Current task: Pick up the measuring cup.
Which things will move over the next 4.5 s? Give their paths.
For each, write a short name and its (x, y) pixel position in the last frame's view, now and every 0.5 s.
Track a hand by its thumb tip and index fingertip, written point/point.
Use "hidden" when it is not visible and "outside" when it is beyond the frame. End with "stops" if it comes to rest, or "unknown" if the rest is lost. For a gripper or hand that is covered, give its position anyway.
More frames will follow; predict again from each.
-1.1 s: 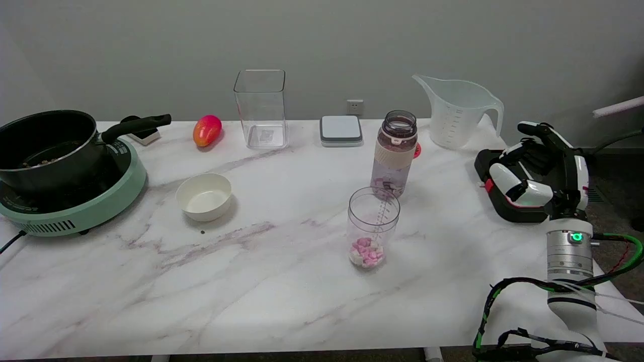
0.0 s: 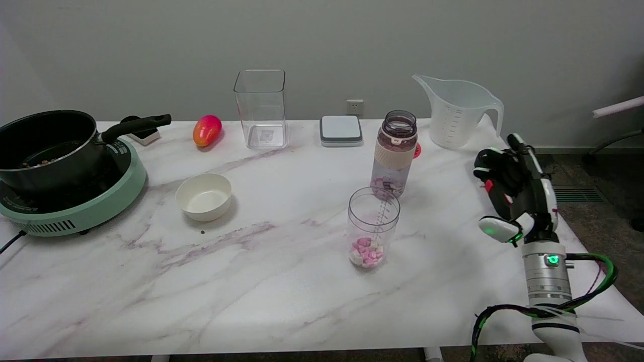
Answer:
five-fingered robot hand: (481, 222)/(511, 138) (444, 255)/(465, 162) (420, 285)/(437, 185) (411, 292)/(422, 188) (404, 286)/(413, 182) (392, 274)/(397, 174) (377, 261)/(379, 169) (364, 254)/(369, 177) (351, 247)/(359, 185) (341, 241)/(351, 191)

